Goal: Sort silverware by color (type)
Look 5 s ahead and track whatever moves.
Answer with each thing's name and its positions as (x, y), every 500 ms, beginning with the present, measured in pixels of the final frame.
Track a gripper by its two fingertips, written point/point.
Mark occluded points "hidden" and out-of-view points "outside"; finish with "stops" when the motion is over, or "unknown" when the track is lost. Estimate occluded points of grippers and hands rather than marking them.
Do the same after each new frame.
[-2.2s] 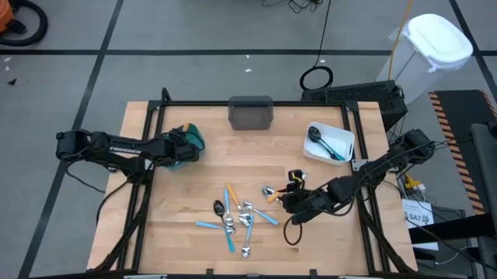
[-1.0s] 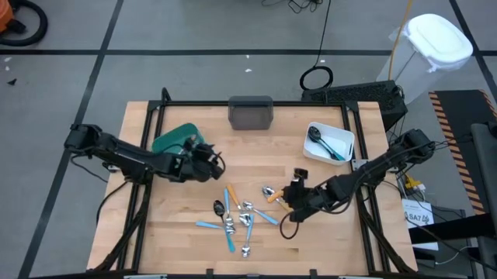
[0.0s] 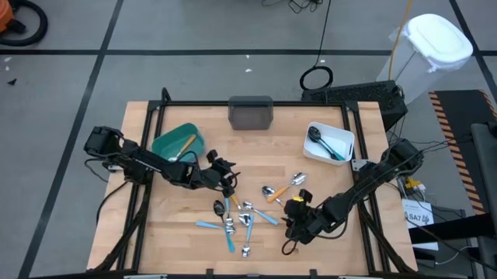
orange-handled spoon: (280, 201) (280, 201) (280, 201) (278, 202) (277, 202) (276, 199) (276, 190) (274, 184) stops
robot's left gripper: (236, 165)/(240, 173) (236, 175)/(239, 185) (235, 174)/(238, 183) (239, 165)/(243, 174) (244, 160)/(247, 169) (247, 166)/(250, 175) (250, 166)/(253, 176) (253, 172)/(254, 185) (260, 175)/(260, 190) (270, 183)/(268, 196) (272, 182)/(271, 195)
robot's right gripper: (281, 217)/(285, 207) (280, 214)/(285, 202) (281, 209)/(285, 201) (283, 205)/(284, 203) (282, 204)/(282, 202) (281, 199)/(281, 197) (281, 190)/(281, 187) (279, 184)/(279, 181) (273, 188)/(274, 185) stops

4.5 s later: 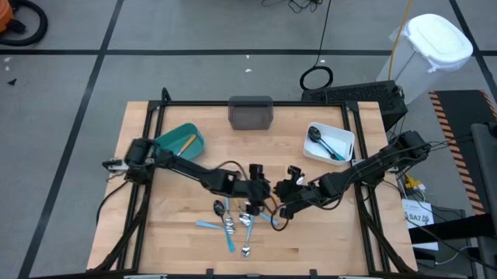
orange-handled spoon: (273, 187) (273, 184) (271, 184) (270, 184) (270, 183) (269, 183) (264, 183) (260, 182) stops
robot's left gripper: (270, 183)/(268, 196) (272, 182)/(271, 195) (257, 175)/(256, 187) (259, 175)/(260, 188) (269, 177)/(271, 189) (272, 176)/(274, 182) (272, 180)/(272, 181) (266, 181)/(266, 181) (260, 180)/(260, 181) (257, 173)/(258, 182) (257, 177)/(258, 182)
robot's right gripper: (273, 190)/(273, 187) (275, 188)/(276, 186) (277, 188)/(278, 186) (300, 198)/(300, 195) (306, 210)/(307, 208) (302, 208)/(303, 205) (297, 203)/(298, 200) (297, 200)/(298, 198) (296, 201)/(297, 199) stops

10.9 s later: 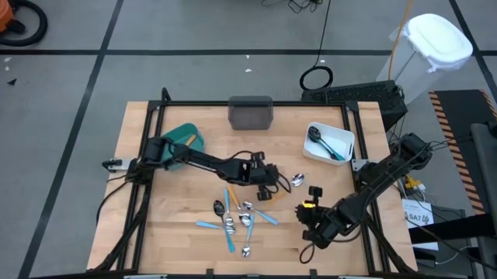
orange-handled spoon: hidden (276, 170) (238, 170) (229, 177) (235, 180) (240, 185) (242, 188) (242, 194) (240, 197) (238, 200) (238, 200)
robot's left gripper: (272, 175)/(272, 175) (280, 162)/(280, 162) (243, 166)/(243, 166) (240, 172)/(240, 172) (247, 177)/(247, 177) (253, 179)/(253, 179) (254, 181)/(254, 181) (256, 188)/(256, 188) (256, 191)/(256, 192) (250, 193)/(251, 198) (253, 200)/(253, 205)
robot's right gripper: (295, 210)/(296, 207) (298, 215)/(298, 212) (296, 212)/(296, 210) (274, 198)/(276, 195) (247, 193)/(249, 189) (243, 186)/(251, 175) (243, 187)/(247, 180) (245, 190)/(246, 188) (248, 191)/(249, 189) (253, 194)/(254, 193) (252, 198)/(253, 196)

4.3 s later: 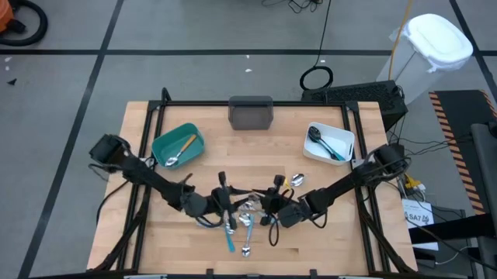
orange-handled spoon: (238, 199) (238, 201) (238, 200) (238, 197) (240, 193) (242, 189) (244, 176) (245, 169) stops
robot's left gripper: (253, 192)/(255, 196) (252, 200)/(252, 205) (251, 196)/(251, 205) (255, 189)/(256, 202) (259, 194)/(259, 201) (260, 188)/(260, 190) (255, 173)/(256, 174) (251, 164)/(252, 165) stops
robot's right gripper: (252, 191)/(253, 190) (253, 197)/(253, 196) (253, 197)/(253, 196) (253, 197)/(253, 196) (253, 197)/(253, 196) (254, 193)/(255, 188) (257, 187)/(265, 175) (259, 183)/(267, 172) (259, 179)/(266, 170) (257, 177)/(260, 172) (258, 175)/(260, 171)

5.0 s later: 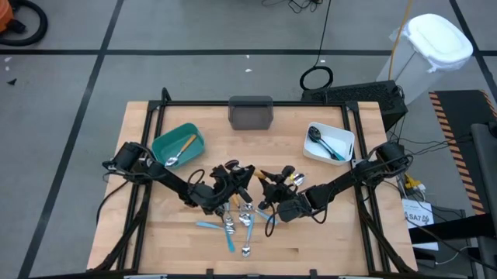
orange-handled spoon: (245, 170) (245, 171) (244, 164) (240, 155) (234, 132) (198, 127) (181, 137) (178, 144) (181, 148) stops
robot's left gripper: (253, 166)/(255, 167) (255, 168)/(259, 174) (247, 161)/(257, 173) (235, 165)/(241, 180) (217, 183)/(219, 200) (207, 178)/(210, 194) (204, 184)/(207, 200) stops
robot's right gripper: (258, 175)/(260, 171) (258, 174)/(260, 171) (259, 168)/(261, 164) (254, 159)/(256, 155) (243, 145)/(244, 141) (213, 137)/(213, 133) (192, 142)/(192, 139) (192, 148)/(192, 144) (193, 147)/(193, 143) (196, 147)/(196, 142) (236, 176)/(235, 172)

